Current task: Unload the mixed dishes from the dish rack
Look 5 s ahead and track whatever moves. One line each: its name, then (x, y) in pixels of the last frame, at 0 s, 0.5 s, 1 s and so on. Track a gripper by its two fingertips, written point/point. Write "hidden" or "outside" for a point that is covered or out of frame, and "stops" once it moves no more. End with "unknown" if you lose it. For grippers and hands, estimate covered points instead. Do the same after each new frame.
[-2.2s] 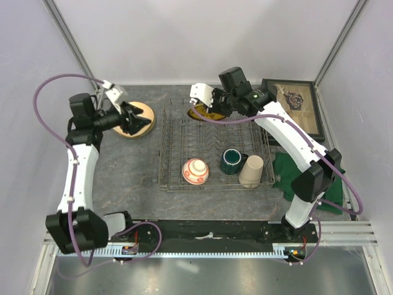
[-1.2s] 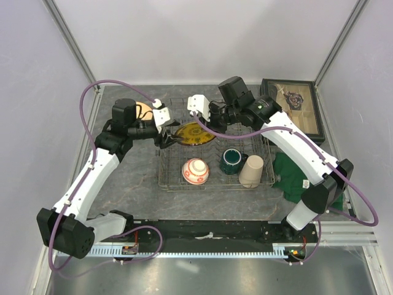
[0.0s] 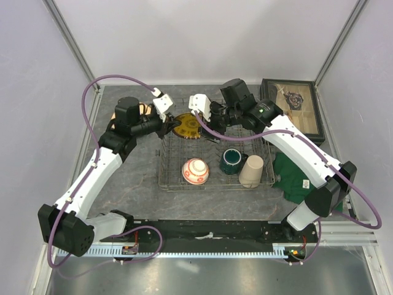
yellow patterned plate: (189, 125) (155, 105) (134, 102) (130, 106) (132, 112) (133, 115) (133, 117) stops
robot's left gripper: (179, 120)/(180, 121) (144, 109)/(144, 109) (125, 110)/(126, 109) (123, 115)/(124, 114) (127, 121)/(127, 120) (128, 123)/(128, 122) (126, 124)/(128, 121) (125, 127)/(128, 121) (121, 130)/(127, 121) (115, 123)/(121, 114) (108, 112)/(118, 106)
robot's right gripper: (200, 138)/(203, 119) (205, 135)/(209, 115) (207, 139)/(210, 118) (207, 140)/(211, 119) (208, 140)/(212, 120) (210, 141)/(213, 121) (210, 142)/(214, 121) (210, 143)/(214, 122) (210, 143)/(214, 123) (212, 145)/(216, 126) (223, 143)/(228, 123)

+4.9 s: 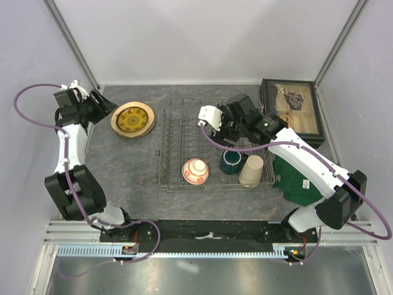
robot's left gripper: (107, 113)/(116, 106) (123, 121)/(134, 123) (163, 135)/(170, 148) (179, 146)/(183, 160) (193, 152)/(195, 166) (198, 152)/(200, 166) (201, 157)/(202, 171) (200, 159)/(201, 173) stops
robot's right gripper: (219, 141)/(225, 121) (227, 151)/(232, 129) (230, 147)/(238, 126) (242, 139)/(256, 121) (241, 138)/(256, 122) (249, 129)/(267, 116) (252, 128)/(270, 116) (252, 130)/(270, 118) stops

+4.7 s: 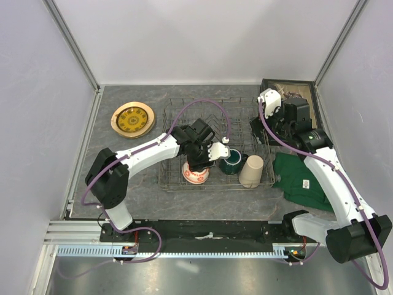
red and white patterned bowl: (195, 171) (194, 167) (191, 156) (190, 137) (192, 133) (192, 132) (191, 132) (190, 133) (191, 132) (195, 129) (194, 129)
robot's left gripper: (200, 160)/(201, 171) (199, 158)/(200, 169) (192, 144)/(195, 154) (184, 125)/(190, 133) (185, 120)/(191, 126) (185, 118)/(191, 124) (185, 118)/(190, 124) (185, 119)/(190, 125) (184, 118)/(190, 124) (184, 121)/(189, 127) (186, 121)/(186, 121)
robot's right gripper: (252, 132)/(270, 120) (252, 132)/(270, 120) (251, 129)/(269, 119) (243, 123)/(257, 115) (229, 114)/(234, 113) (220, 121)/(223, 120) (210, 138)/(213, 139) (204, 133)/(205, 135) (200, 131)/(199, 134) (200, 127)/(199, 129) (199, 128)/(199, 128)

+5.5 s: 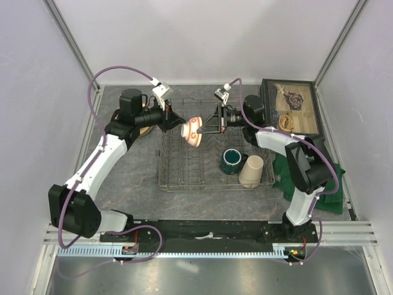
red and white patterned bowl: (192, 132) (203, 130) (200, 140) (190, 149) (193, 146) (193, 147) (192, 146) (192, 146) (192, 146) (190, 146) (184, 142)
robot's left gripper: (185, 120)/(185, 120) (177, 114)/(177, 114) (176, 115)/(176, 115) (171, 114)/(171, 114) (168, 125)/(176, 132) (174, 125)/(182, 133) (179, 131)/(186, 140) (180, 139)/(185, 145) (184, 142)/(184, 142) (184, 143)/(184, 143) (180, 136)/(180, 136)
robot's right gripper: (197, 132)/(197, 132) (204, 135)/(204, 135) (201, 151)/(201, 151) (197, 166)/(197, 166) (201, 159)/(201, 159) (200, 161)/(200, 161) (198, 160)/(198, 160) (198, 160)/(198, 160) (196, 161)/(196, 161) (198, 164)/(195, 154) (201, 164)/(198, 150)

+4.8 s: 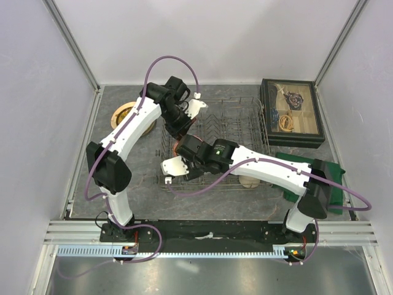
red and white patterned bowl: (189, 146) (177, 135) (147, 135) (127, 149) (119, 154) (119, 150) (117, 147) (115, 147) stops
robot's left gripper: (183, 142)/(183, 142) (169, 129)/(169, 129) (138, 130)/(138, 130) (114, 150)/(114, 150) (110, 152)/(110, 152) (111, 150)/(111, 150) (109, 146)/(109, 146) (106, 146)/(106, 146) (104, 146)/(109, 146) (92, 127)/(106, 130) (103, 114)/(119, 122)
robot's right gripper: (201, 165)/(197, 152) (203, 159)/(200, 144) (209, 159)/(207, 144) (208, 158)/(206, 144) (209, 161)/(207, 146) (210, 163)/(208, 148) (211, 164)/(209, 149) (211, 164)/(209, 149) (211, 164)/(210, 149) (212, 162)/(211, 145) (229, 148)/(232, 128)

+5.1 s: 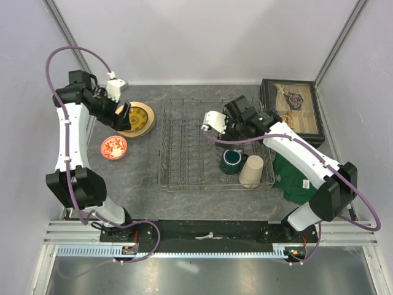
beige cup: (251, 171) (251, 171) (251, 171) (251, 171) (251, 171) (252, 167) (253, 161) (238, 143) (221, 121) (213, 106) (212, 104)
robot's left gripper: (115, 118)/(130, 127) (130, 127)/(143, 138) (132, 130)/(145, 140) (133, 129)/(146, 140) (134, 129)/(147, 140) (134, 130)/(147, 141) (134, 130)/(147, 141) (148, 116)/(160, 130) (161, 107)/(172, 123) (169, 100)/(178, 113) (178, 98)/(184, 111)
robot's right gripper: (232, 146)/(237, 125) (249, 155)/(255, 135) (252, 170)/(258, 150) (254, 174)/(260, 154) (254, 175)/(258, 157) (252, 174)/(256, 159) (256, 163)/(259, 148) (246, 145)/(251, 128) (228, 125)/(235, 111) (223, 107)/(225, 97) (224, 105)/(223, 96)

